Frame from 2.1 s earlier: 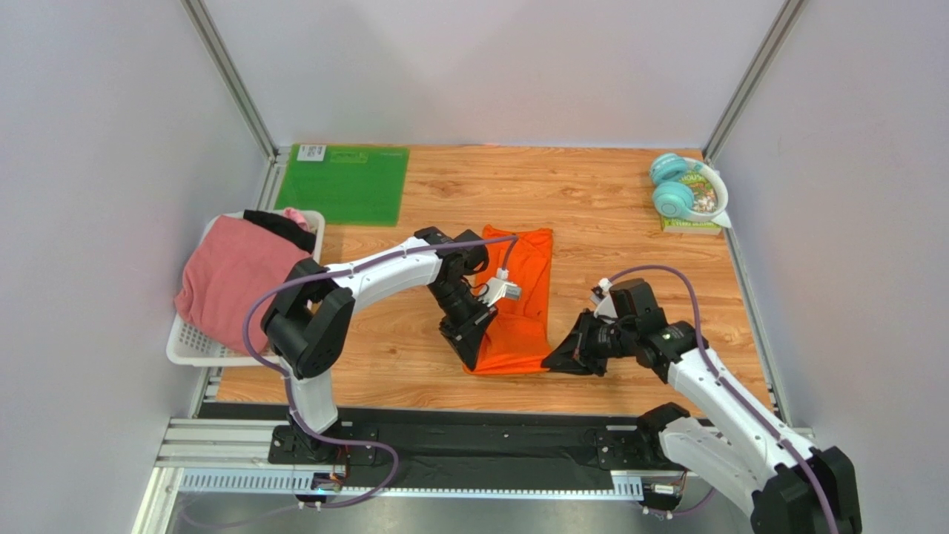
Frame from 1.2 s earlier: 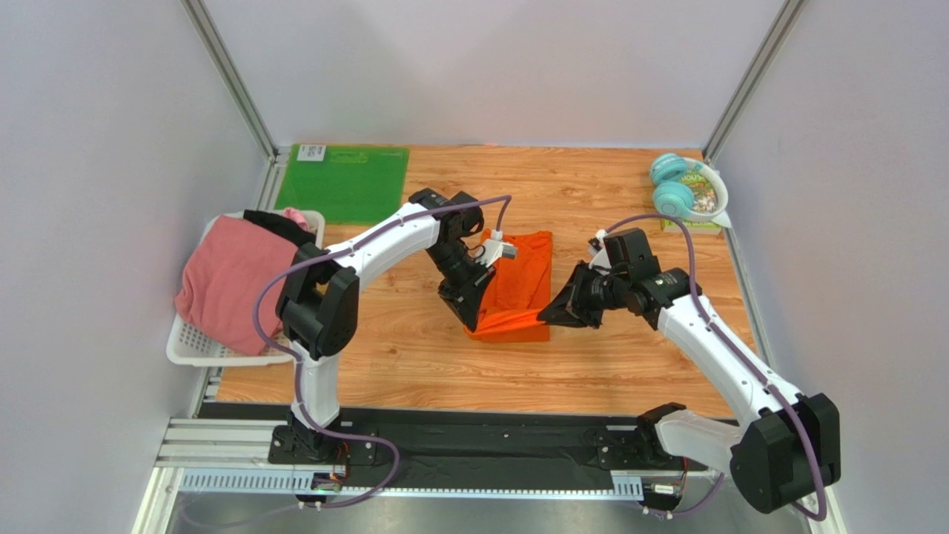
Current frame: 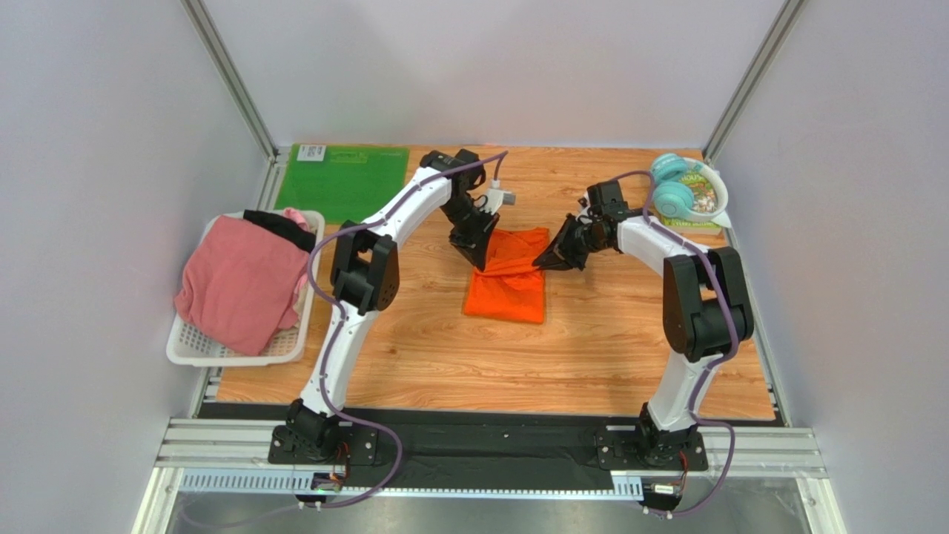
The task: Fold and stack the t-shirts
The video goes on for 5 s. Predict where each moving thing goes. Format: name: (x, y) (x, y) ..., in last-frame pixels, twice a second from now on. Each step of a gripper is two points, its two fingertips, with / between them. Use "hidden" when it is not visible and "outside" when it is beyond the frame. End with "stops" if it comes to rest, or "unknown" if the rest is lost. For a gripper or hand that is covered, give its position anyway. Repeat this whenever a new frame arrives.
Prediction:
orange t-shirt: (509, 276) (509, 271) (511, 269) (512, 268) (510, 263) (510, 255) (512, 254) (516, 254) stops
robot's left gripper: (483, 270)/(483, 270) (480, 268)/(482, 269) (448, 250)/(474, 258) (462, 270)/(481, 280) (430, 259)/(451, 266) (421, 274)/(440, 282) (420, 279)/(439, 287) (417, 282)/(436, 290) (415, 280)/(433, 291) stops
robot's right gripper: (537, 265)/(538, 265) (535, 259)/(535, 259) (536, 240)/(548, 252) (530, 220)/(542, 229) (485, 254)/(493, 261) (486, 232)/(492, 241) (497, 237)/(501, 246) (514, 211)/(519, 223) (516, 233)/(521, 244) (478, 204)/(483, 214) (485, 220)/(490, 231)

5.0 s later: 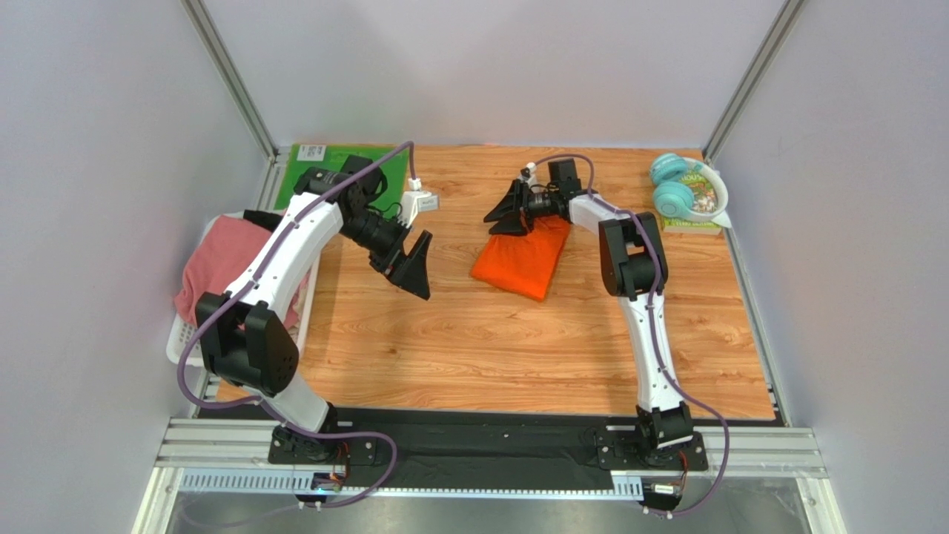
orange t-shirt: (523, 255) (528, 261) (528, 261) (528, 261) (528, 261) (528, 261) (528, 261) (501, 276) (490, 284) (531, 315) (619, 325)
robot's left gripper: (411, 282)/(429, 296) (407, 290)/(425, 305) (404, 291)/(423, 307) (401, 290)/(420, 308) (399, 287)/(418, 307) (399, 285)/(418, 305) (399, 285)/(418, 305) (400, 285)/(418, 305) (401, 284)/(419, 304) (397, 282)/(416, 305) (394, 281)/(412, 307)
robot's right gripper: (486, 220)/(490, 231) (485, 220)/(491, 231) (481, 275)/(489, 285) (504, 235)/(520, 252) (576, 230)/(590, 249) (571, 225)/(585, 245) (563, 224)/(574, 241) (541, 256)/(548, 266) (536, 280)/(537, 281) (579, 329)/(579, 329) (664, 333)/(664, 333)

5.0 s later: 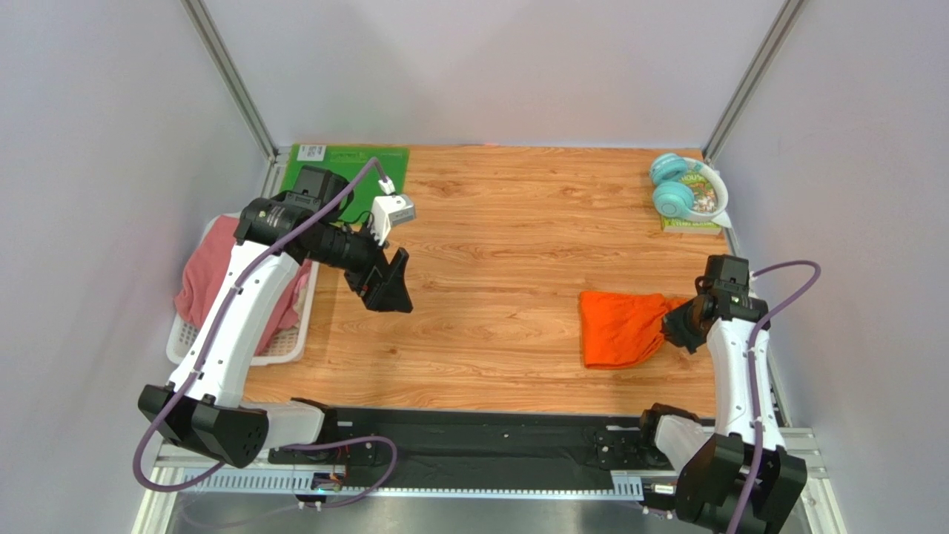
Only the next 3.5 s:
orange t-shirt: (627, 326) (654, 338) (670, 343) (670, 343) (670, 343) (672, 343) (681, 343) (684, 343)
robot's right gripper: (666, 335)/(667, 335) (701, 355)/(701, 355) (718, 361)/(720, 366) (708, 288)/(733, 329) (638, 319)/(639, 320) (646, 340)/(646, 340) (661, 350)/(661, 350) (658, 310)/(675, 331)

